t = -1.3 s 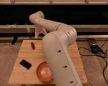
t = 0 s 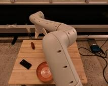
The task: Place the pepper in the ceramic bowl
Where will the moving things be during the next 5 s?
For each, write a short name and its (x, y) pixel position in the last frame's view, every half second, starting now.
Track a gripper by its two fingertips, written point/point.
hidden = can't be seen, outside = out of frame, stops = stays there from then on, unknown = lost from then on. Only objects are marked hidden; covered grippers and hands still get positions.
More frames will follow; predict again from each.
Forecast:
robot's right gripper: (36, 39)/(47, 36) (36, 39)/(47, 36) (36, 39)/(47, 36) (35, 39)/(45, 37) (29, 43)/(39, 40) (29, 44)/(39, 42) (28, 45)/(38, 43) (28, 46)/(37, 44) (29, 47)/(36, 44) (31, 46)/(34, 46) (31, 45)/(32, 44)

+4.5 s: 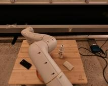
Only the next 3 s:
dark red pepper: hidden hidden (34, 46) (37, 52) (42, 60) (44, 67) (44, 69)
robot's right gripper: (31, 46)/(34, 46) (31, 45)/(32, 44) (34, 45)/(35, 45) (35, 52)/(36, 52) (41, 60)/(44, 59) (37, 69)/(49, 66) (36, 70)/(50, 68)

